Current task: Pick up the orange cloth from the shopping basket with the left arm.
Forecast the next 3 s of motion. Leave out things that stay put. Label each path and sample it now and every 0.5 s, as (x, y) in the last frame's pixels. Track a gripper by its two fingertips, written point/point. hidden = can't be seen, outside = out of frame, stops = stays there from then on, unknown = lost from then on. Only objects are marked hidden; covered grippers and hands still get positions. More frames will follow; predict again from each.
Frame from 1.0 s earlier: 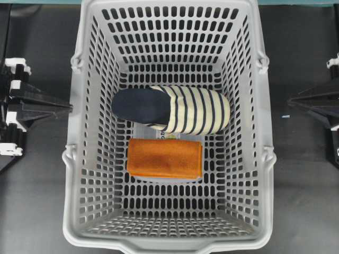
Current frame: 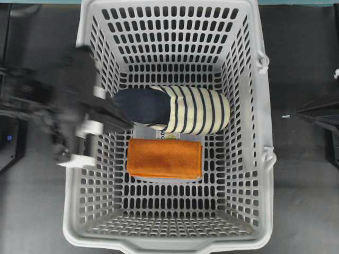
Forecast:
orange cloth: (165, 158) (165, 158) (165, 158) (165, 159) (166, 161) (166, 163) (169, 148)
robot's left gripper: (139, 122)/(138, 127) (167, 134)/(165, 158) (177, 143)/(176, 183) (178, 145)/(177, 183) (171, 155)/(170, 170) (179, 155)/(179, 162) (182, 136)/(182, 144)

